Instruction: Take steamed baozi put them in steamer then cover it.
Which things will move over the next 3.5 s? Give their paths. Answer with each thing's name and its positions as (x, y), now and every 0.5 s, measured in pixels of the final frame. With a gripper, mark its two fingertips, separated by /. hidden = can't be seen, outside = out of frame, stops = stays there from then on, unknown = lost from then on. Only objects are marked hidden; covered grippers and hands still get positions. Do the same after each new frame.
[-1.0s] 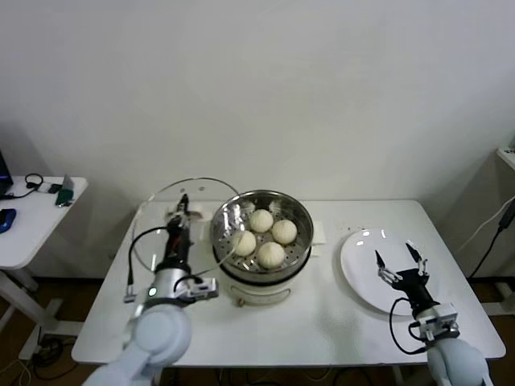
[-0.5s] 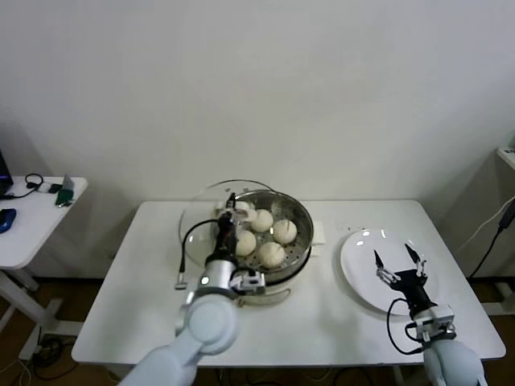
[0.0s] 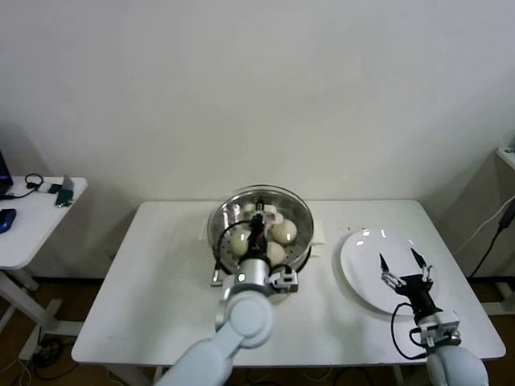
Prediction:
robot's left gripper: (258, 199)/(258, 202) (265, 199)/(265, 201) (264, 201)/(264, 203) (261, 202)/(261, 204) (262, 204)/(262, 207) (265, 197)/(266, 210) (250, 198)/(254, 222) (192, 193)/(212, 216)

